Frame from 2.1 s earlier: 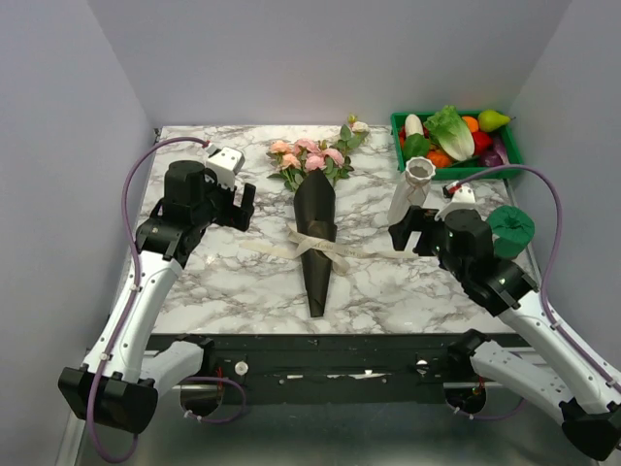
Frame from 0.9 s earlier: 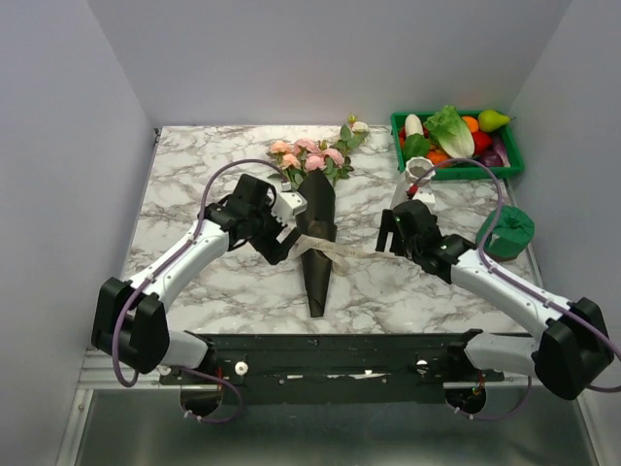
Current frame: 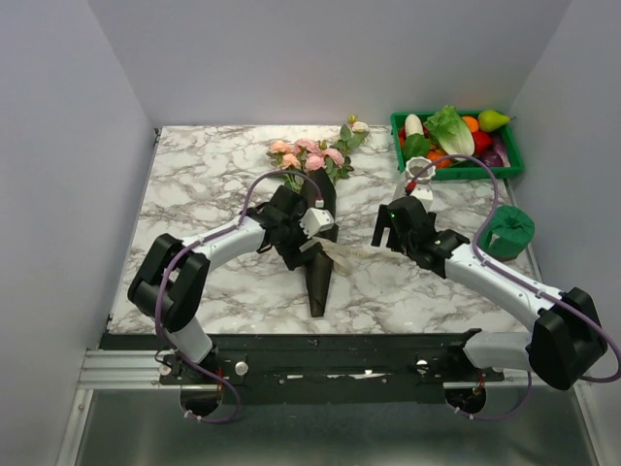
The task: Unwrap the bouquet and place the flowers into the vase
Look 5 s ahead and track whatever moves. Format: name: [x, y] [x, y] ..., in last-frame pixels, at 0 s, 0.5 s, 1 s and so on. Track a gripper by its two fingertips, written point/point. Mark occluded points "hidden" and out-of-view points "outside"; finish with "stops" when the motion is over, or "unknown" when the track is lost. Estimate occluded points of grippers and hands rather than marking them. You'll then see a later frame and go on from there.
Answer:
cream ribbon: [324, 249] [323, 249] [322, 249] [321, 249] [323, 251] [323, 250] [323, 249] [319, 246] [315, 242] [311, 239] [310, 238]
robot's left gripper: [289, 238]/[302, 264] [285, 245]/[294, 262] [281, 250]/[281, 250] [283, 243]/[291, 255] [290, 252]/[298, 267] [291, 244]/[299, 258] [295, 243]/[295, 243] [282, 224]/[282, 224] [276, 220]/[276, 220] [258, 201]/[258, 201] [257, 205]/[257, 205]
robot's right gripper: [377, 234]/[408, 239] [374, 236]/[404, 241] [364, 241]/[394, 246] [368, 253]/[398, 258] [367, 246]/[397, 251] [365, 244]/[395, 250] [364, 245]/[393, 252] [366, 257]/[396, 262] [350, 255]/[379, 248] [339, 256]/[366, 246] [330, 254]/[350, 246]

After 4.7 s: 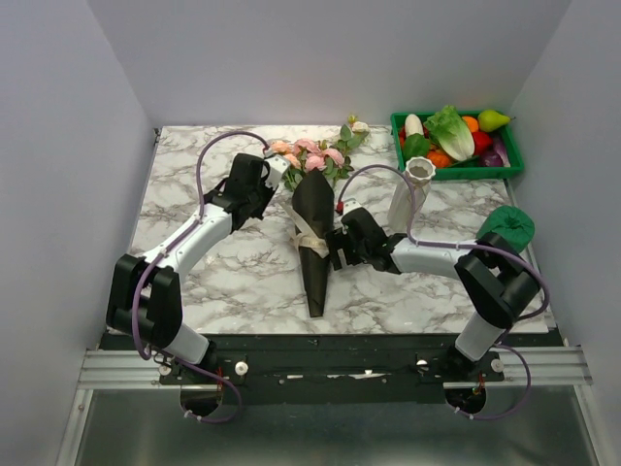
cream ribbon: [310, 238] [310, 239] [310, 238] [309, 251] [313, 257] [320, 259] stops
robot's left gripper: [258, 203]/[258, 203] [256, 205]/[256, 205] [246, 208]/[246, 208] [182, 214]/[182, 214] [144, 220]/[177, 226] [228, 203]/[256, 223] [293, 209]/[307, 225] [306, 222]/[318, 239] [299, 215]/[311, 232] [298, 221]/[310, 238] [304, 224]/[314, 241]
robot's right gripper: [332, 259]/[358, 248] [338, 249]/[344, 246] [360, 238]/[360, 238] [411, 244]/[411, 244] [440, 242]/[466, 252] [417, 223]/[453, 230] [406, 226]/[440, 230] [401, 227]/[435, 230] [399, 228]/[433, 231] stops

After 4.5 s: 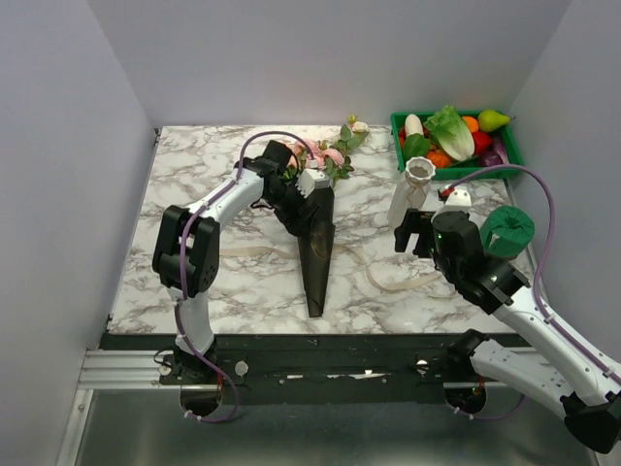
black wrapping paper: [313, 234] [316, 238] [319, 241] [322, 245] [314, 246] [342, 258] [342, 258] [342, 258] [342, 258] [339, 256] [334, 249]
robot's left gripper: [298, 221]/[310, 238] [304, 224]/[314, 241] [308, 230]/[314, 242] [319, 230]/[319, 230] [325, 217]/[328, 224] [281, 206]/[293, 215] [297, 175]/[311, 185] [296, 186]/[308, 193] [297, 189]/[306, 194] [294, 187]/[305, 193] [301, 190]/[302, 190]

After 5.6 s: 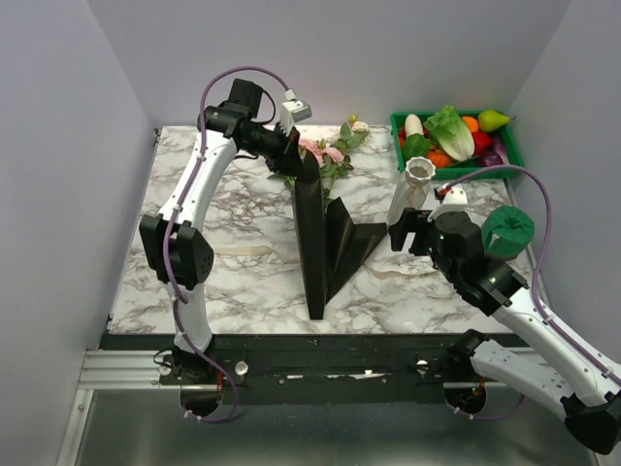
black wrapping paper: [328, 241] [323, 236] [321, 234] [320, 234] [319, 235] [316, 236] [312, 236] [309, 237] [309, 238] [309, 240] [312, 245]
robot's left gripper: [307, 175]/[307, 175] [307, 172]/[315, 183] [286, 200]/[297, 211] [279, 215]/[288, 223] [284, 225]/[284, 226] [295, 191]/[296, 192] [306, 194]/[317, 209] [281, 190]/[294, 204] [283, 193]/[293, 208] [286, 204]/[290, 211] [314, 217]/[317, 225]
robot's right gripper: [391, 227]/[422, 227] [389, 225]/[420, 225] [391, 224]/[422, 224] [391, 224]/[422, 224] [391, 224]/[422, 224] [393, 223]/[423, 223] [395, 223]/[426, 223] [395, 224]/[425, 223] [393, 224]/[424, 224] [396, 223]/[427, 223] [406, 226]/[436, 226]

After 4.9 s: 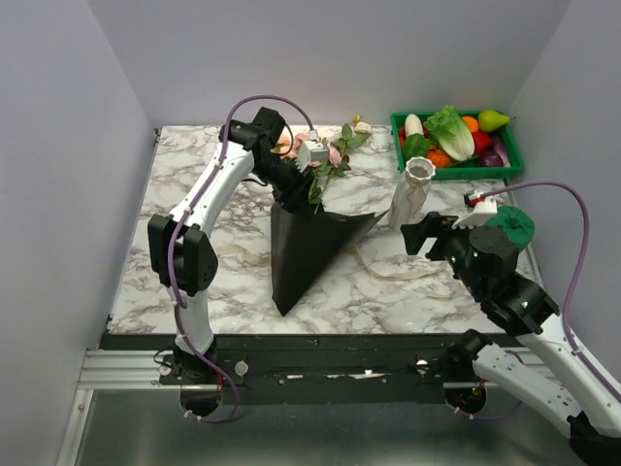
black wrapping paper: [310, 245] [319, 249] [324, 252] [325, 253] [325, 253] [325, 253] [326, 255] [326, 256] [326, 257] [334, 269] [343, 286]
robot's left gripper: [307, 211]/[310, 218] [343, 234]/[348, 249] [340, 191]/[345, 213] [283, 201]/[300, 216] [267, 205]/[284, 216] [237, 190]/[256, 200] [230, 189]/[250, 199] [227, 190]/[248, 201] [226, 190]/[248, 200] [227, 181]/[250, 191] [265, 179]/[286, 194]
robot's right gripper: [404, 225]/[434, 225] [417, 229]/[448, 231] [405, 229]/[439, 229] [349, 224]/[378, 215] [311, 218]/[335, 207] [306, 221]/[327, 211] [309, 221]/[321, 215] [322, 229]/[325, 227] [342, 260]/[345, 252] [361, 333]/[360, 309] [403, 350]/[390, 316]

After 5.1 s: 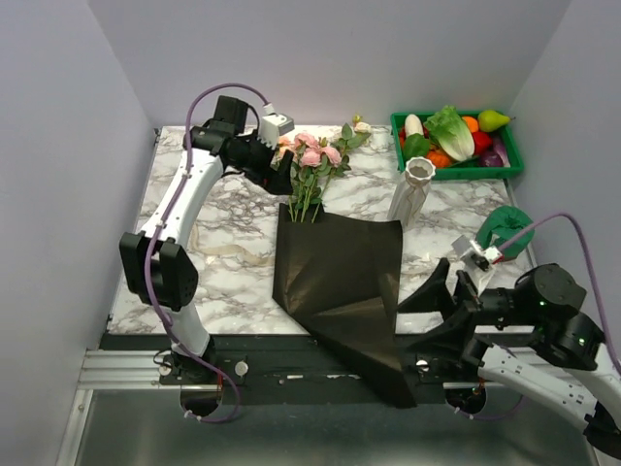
robot's left gripper: [271, 177]/[292, 191] [301, 204]/[314, 223] [302, 217]/[310, 235] [297, 220]/[305, 234] [296, 226]/[298, 231] [302, 219]/[303, 220] [310, 216]/[313, 224] [317, 222]/[320, 230] [314, 221]/[318, 233] [313, 231]/[314, 234] [320, 226]/[320, 227]
robot's right gripper: [404, 341]/[395, 308] [368, 281]/[391, 268] [373, 275]/[394, 261] [375, 275]/[396, 260] [375, 274]/[396, 259] [372, 271]/[393, 257] [370, 269]/[392, 256] [373, 269]/[395, 255] [375, 271]/[395, 256] stops

